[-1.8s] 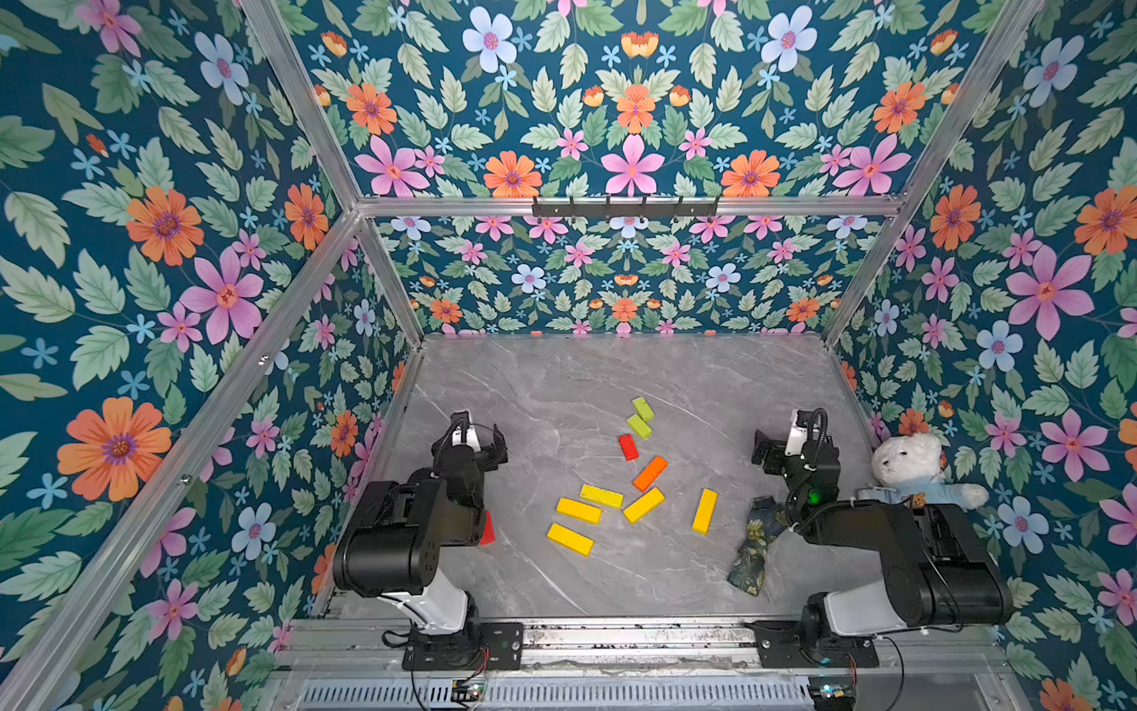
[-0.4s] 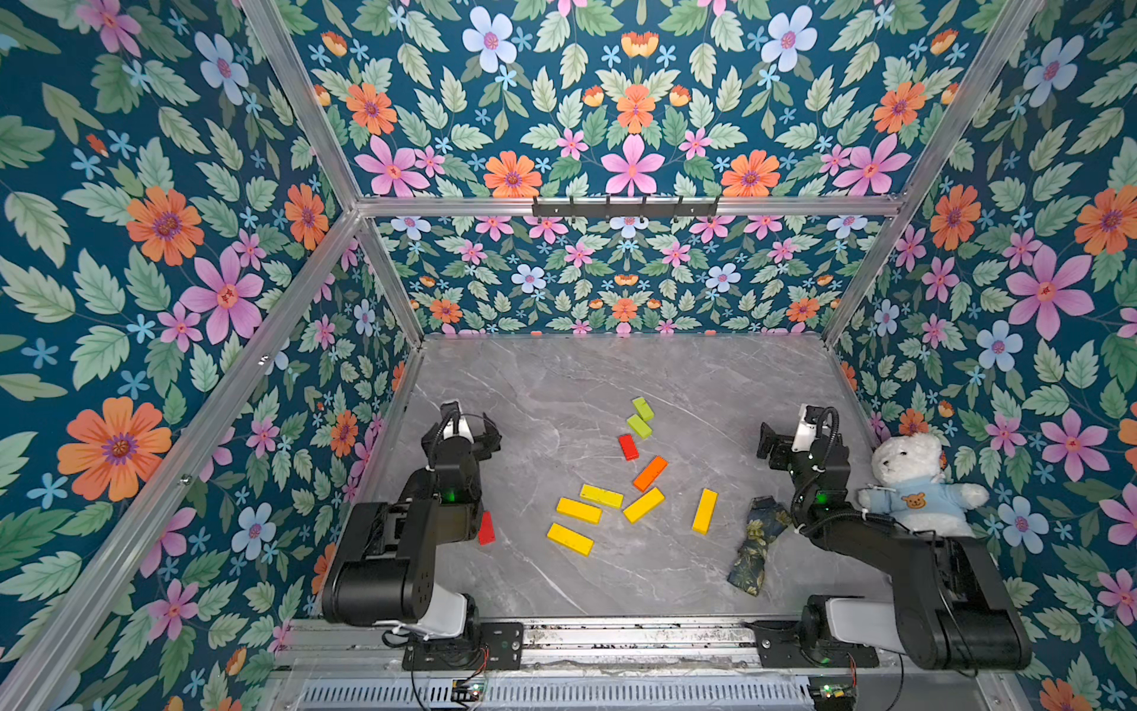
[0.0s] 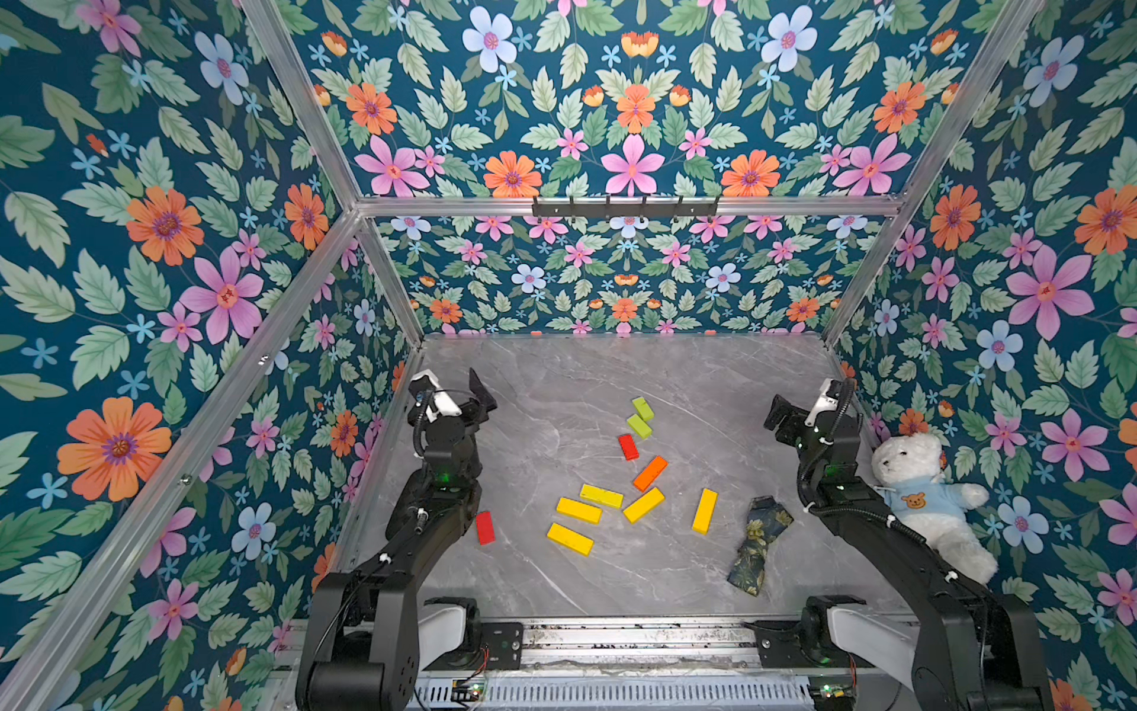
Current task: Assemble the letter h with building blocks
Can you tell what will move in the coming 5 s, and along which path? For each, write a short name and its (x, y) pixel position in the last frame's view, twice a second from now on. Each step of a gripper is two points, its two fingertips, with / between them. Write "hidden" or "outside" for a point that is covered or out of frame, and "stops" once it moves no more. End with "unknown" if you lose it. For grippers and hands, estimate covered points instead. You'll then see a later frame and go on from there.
yellow block: (704, 510) (704, 510) (704, 510) (704, 510) (704, 510) (704, 511) (705, 511) (687, 498) (641, 469) (618, 458) (595, 447)
left gripper: (423, 380)/(473, 370) (467, 379)/(492, 407) (504, 380)/(519, 412) (521, 410)/(534, 440) (537, 440)/(549, 467) (538, 447)/(551, 473) (538, 448)/(550, 474) (536, 449)/(548, 476) stops
right gripper: (776, 396)/(824, 402) (785, 411)/(791, 441) (732, 425)/(737, 450) (715, 461)/(729, 477) (698, 498)/(721, 505) (693, 508)/(716, 513) (696, 509)/(714, 513) (678, 497)/(696, 500) (633, 467)/(650, 469) (609, 457)/(627, 458) (586, 447)/(604, 447)

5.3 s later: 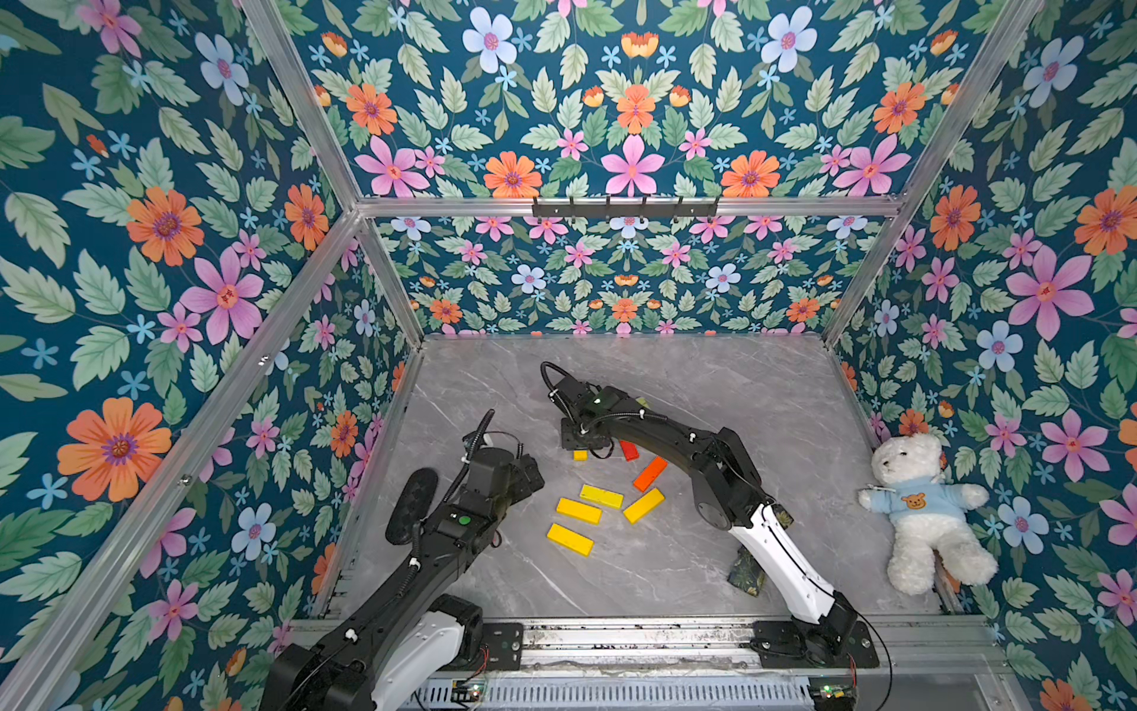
yellow block: (570, 539) (570, 539) (570, 539) (579, 537) (596, 532) (606, 525) (616, 519) stops
yellow block: (577, 510) (577, 510) (577, 510) (577, 510) hidden hidden hidden (650, 462) stops
yellow block: (600, 496) (600, 496) (600, 496) (600, 496) hidden hidden hidden hidden (654, 453) stops
orange block: (650, 473) (650, 473) (650, 473) (650, 473) hidden hidden hidden hidden (696, 455) stops
left gripper: (528, 455)/(542, 483) (522, 450)/(537, 478) (504, 447)/(520, 477) (505, 453)/(521, 482) (511, 459)/(527, 488) (509, 457)/(525, 486) (507, 454)/(523, 484) (513, 457)/(528, 485) stops
right gripper: (572, 441)/(590, 441) (568, 443)/(593, 443) (534, 506)/(543, 514) (539, 535)/(545, 544) (568, 524)/(574, 533) (589, 500)/(593, 510) (610, 476)/(613, 486) (634, 451)/(636, 462) (637, 423)/(637, 442) (636, 421)/(631, 437) (631, 421)/(627, 437)

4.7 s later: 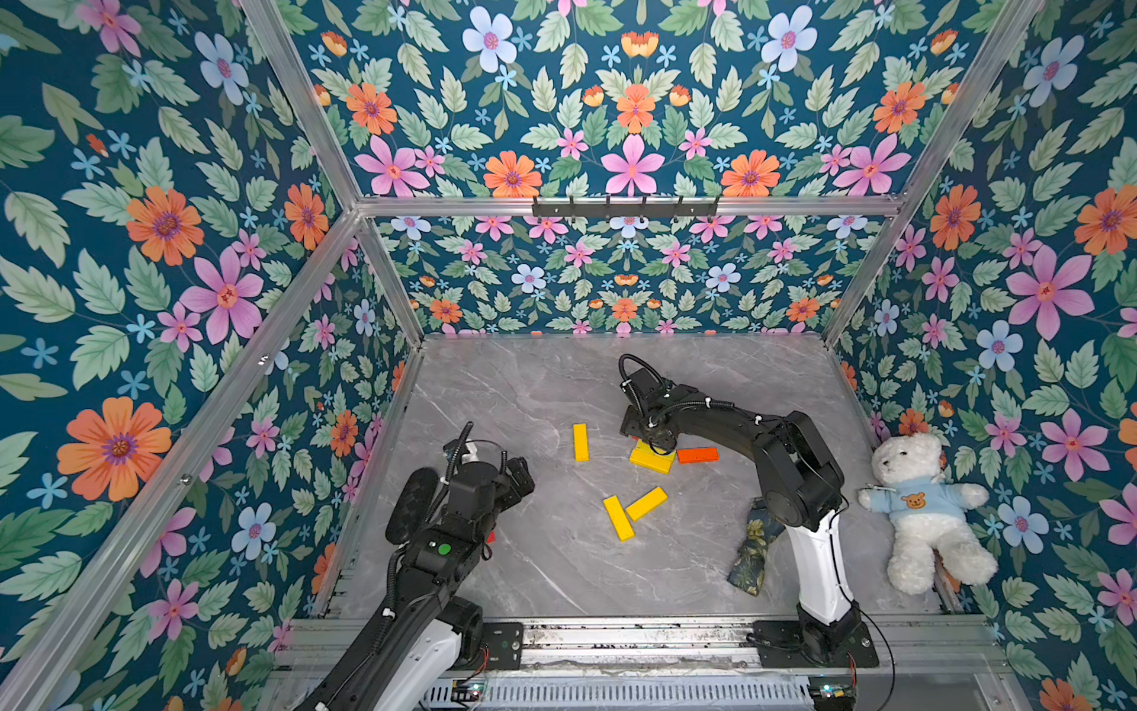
right gripper: (631, 419)/(627, 437) (631, 421)/(627, 437) (631, 425)/(629, 439) (621, 420)/(620, 435) (598, 438)/(598, 454) (581, 458)/(581, 474) (576, 462)/(576, 480) (575, 461)/(575, 481) stops

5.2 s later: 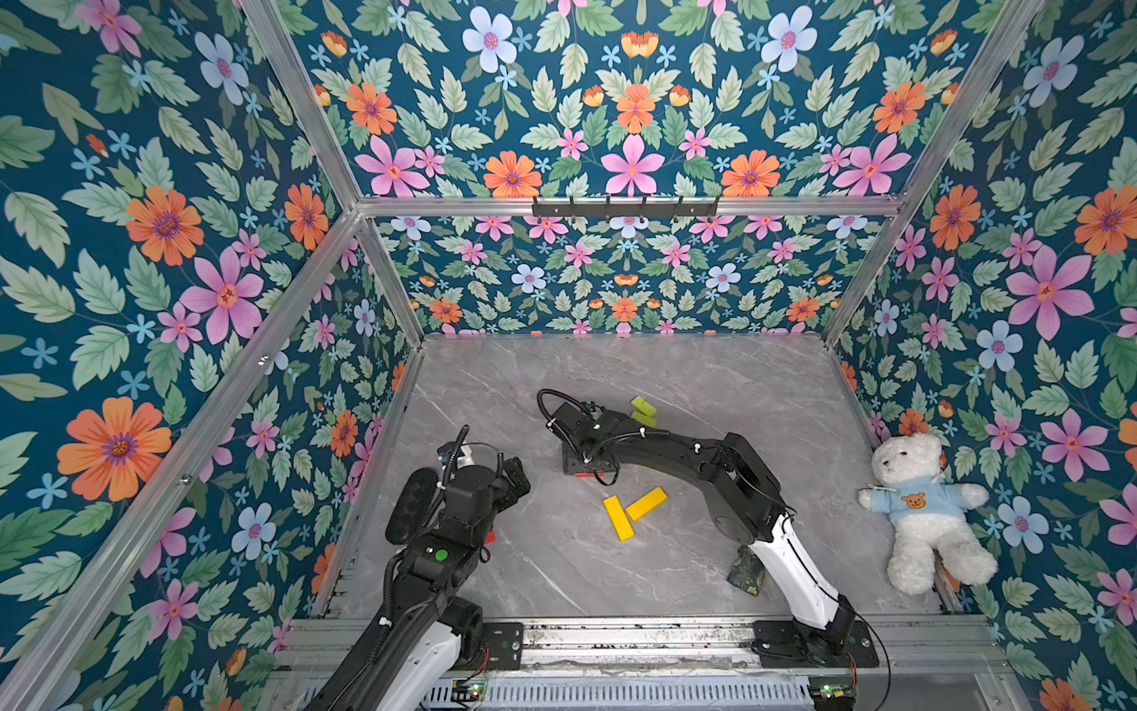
left gripper: (515, 459)/(529, 487) (515, 459)/(529, 489) (515, 459)/(529, 489) (515, 459)/(529, 489) (514, 455)/(528, 486) (514, 452)/(526, 484) (515, 454)/(527, 486) (514, 453)/(525, 486) (496, 444)/(510, 480) (419, 435)/(446, 483) (425, 443)/(451, 489)
right gripper: (568, 455)/(568, 473) (579, 462)/(579, 478) (588, 475)/(588, 485) (585, 473)/(585, 485) (599, 460)/(599, 473) (614, 447)/(614, 461) (632, 423)/(630, 438) (627, 415)/(623, 431) (563, 444)/(565, 464) (478, 503)/(487, 523) (464, 528)/(480, 546)

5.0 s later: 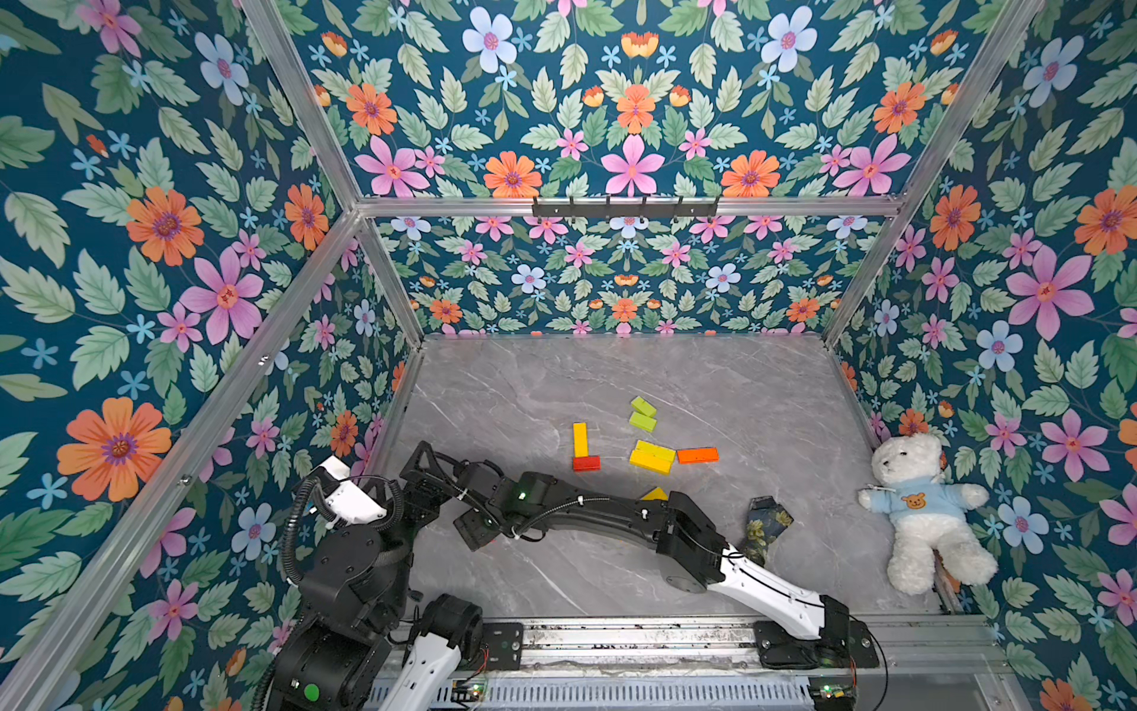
yellow block: hidden (618, 517) (618, 517) hidden hidden hidden (663, 507) stops
yellow block: (647, 503) (647, 503) (647, 503) (647, 503) hidden hidden hidden hidden hidden (695, 492) (695, 492)
left gripper: (425, 443)/(451, 489) (428, 446)/(453, 489) (455, 446)/(474, 491) (476, 443)/(492, 483) stops
right gripper: (464, 528)/(480, 546) (476, 530)/(492, 546) (521, 533)/(535, 547) (576, 542)/(590, 555) (608, 530)/(619, 542) (608, 511)/(613, 525) (599, 504)/(603, 519) (610, 506)/(613, 520) (611, 497)/(614, 511) (611, 476)/(613, 490) (608, 462)/(610, 476)

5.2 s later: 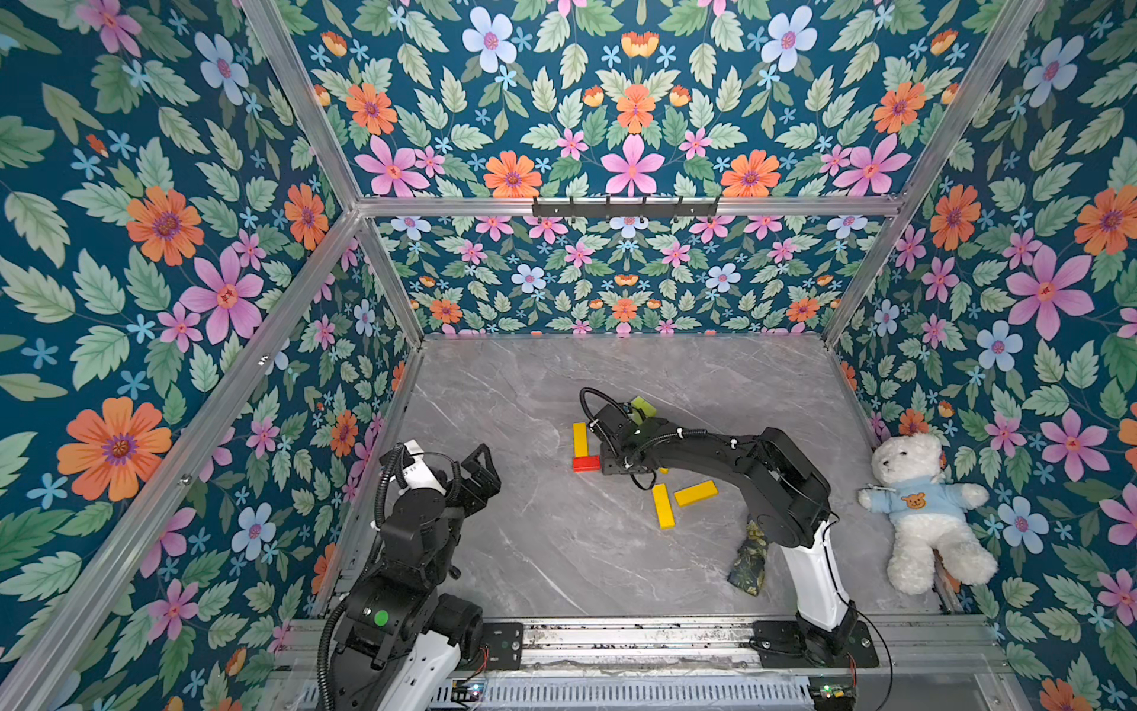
right gripper: (606, 459)/(608, 473) (604, 457)/(606, 473) (618, 459)/(618, 475) (620, 456)/(621, 471) (628, 454)/(628, 469) (627, 453)/(627, 469) (620, 454)/(620, 469) (614, 455)/(615, 469) (610, 454)/(612, 469) (623, 456)/(625, 474) (639, 460)/(643, 480)

